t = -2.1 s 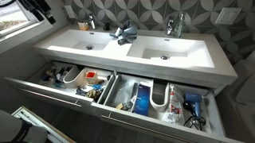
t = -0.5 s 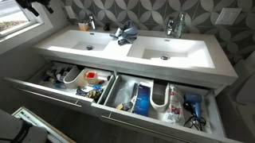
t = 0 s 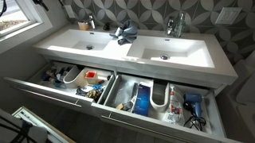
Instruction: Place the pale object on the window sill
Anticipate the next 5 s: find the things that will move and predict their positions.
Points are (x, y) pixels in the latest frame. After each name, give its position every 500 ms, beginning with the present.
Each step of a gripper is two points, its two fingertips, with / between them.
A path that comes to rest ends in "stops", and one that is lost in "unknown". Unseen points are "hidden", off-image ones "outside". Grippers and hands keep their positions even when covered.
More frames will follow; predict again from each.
gripper: (62, 6)/(48, 11) (67, 6)/(55, 12) (68, 1)/(59, 8) (68, 0)/(59, 8) (69, 6)/(62, 13) (74, 15)/(69, 21) (77, 19)/(73, 25) (78, 19)/(74, 26) stops

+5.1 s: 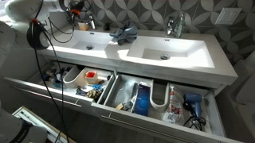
pale peach cup: (83, 26) (83, 26) (83, 26) (83, 26) (82, 26) (78, 26) (69, 24) (60, 22) (52, 21) (46, 20) (39, 21)
gripper: (80, 19)/(75, 26) (81, 20)/(77, 28) (82, 22)/(78, 29) (82, 25)/(79, 30) (81, 28)/(80, 29) (79, 30)/(78, 30) (74, 28)/(73, 29) (60, 24)/(60, 24) (50, 21)/(50, 21) (44, 20)/(43, 20) (38, 23)/(37, 24)

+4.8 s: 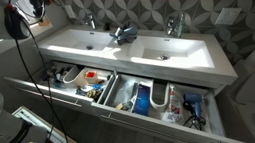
pale peach cup: (43, 20) (35, 22) (34, 20) (33, 21) (31, 21) stops
gripper: (42, 21)/(41, 22) (32, 23)/(32, 24) (32, 21)/(32, 22) (31, 21)/(31, 22) (30, 20)/(27, 22) (30, 17)/(23, 21) (26, 14)/(18, 19) (19, 6)/(11, 12) outside outside outside

